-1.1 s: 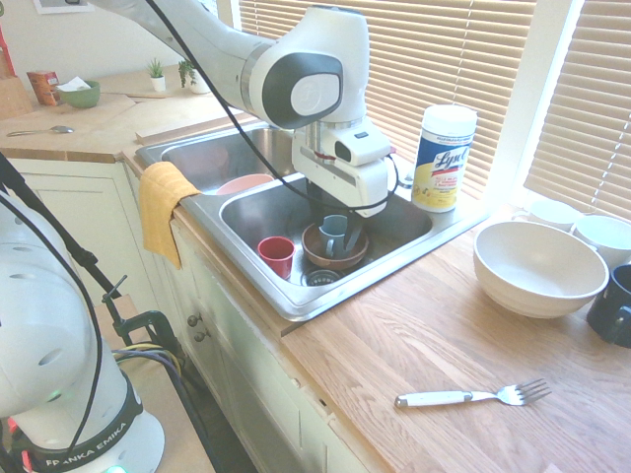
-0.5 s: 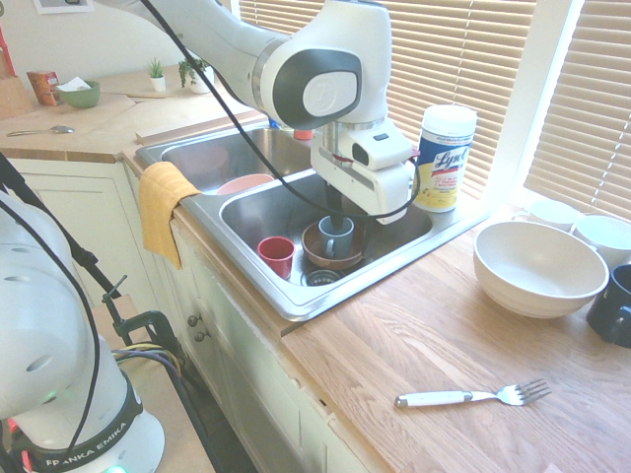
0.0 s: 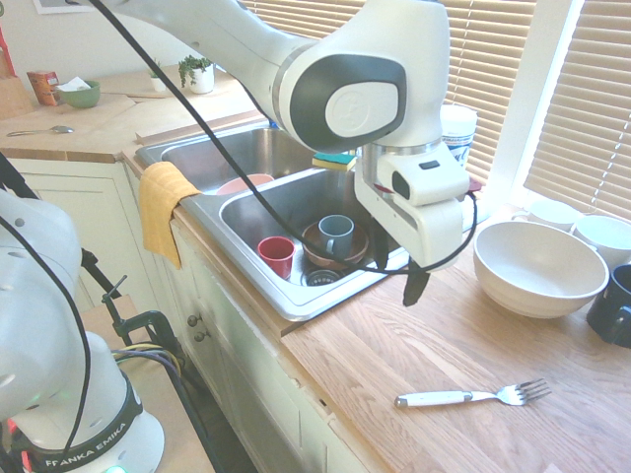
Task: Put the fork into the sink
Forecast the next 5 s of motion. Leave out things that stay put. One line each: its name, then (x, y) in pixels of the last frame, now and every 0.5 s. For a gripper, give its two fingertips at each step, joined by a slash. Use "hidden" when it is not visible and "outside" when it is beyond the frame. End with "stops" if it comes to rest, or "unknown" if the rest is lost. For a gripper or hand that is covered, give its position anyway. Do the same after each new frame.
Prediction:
white-handled fork: (473, 396) (473, 396) (473, 396) (473, 396) (473, 396) (473, 394) (470, 376) (437, 271) (354, 203) (348, 242) (340, 255)
gripper: (411, 296)/(384, 263) (429, 355)/(405, 311) (445, 400)/(419, 347) (449, 415)/(422, 360) (449, 417)/(429, 375) (446, 407)/(437, 388) (445, 394)/(443, 391) (418, 265)/(416, 263) (351, 209)/(349, 208) (344, 252)/(342, 251) (335, 276)/(334, 275)

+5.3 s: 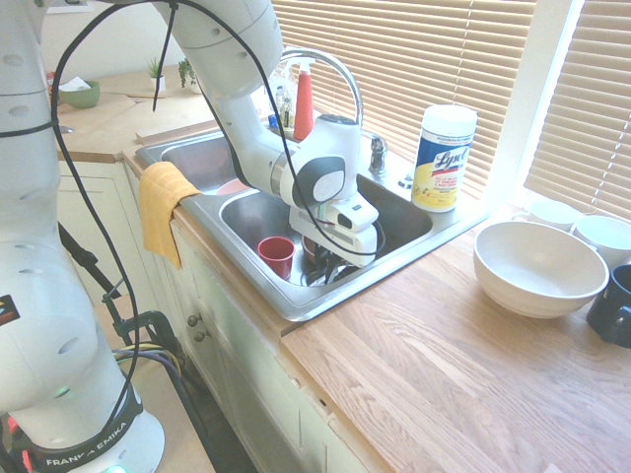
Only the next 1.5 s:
white-handled fork: (336, 261) (330, 269) (328, 277) (328, 277)
gripper: (331, 279)/(329, 278) (327, 288)/(325, 287) (324, 295)/(323, 294) (324, 296)/(322, 295)

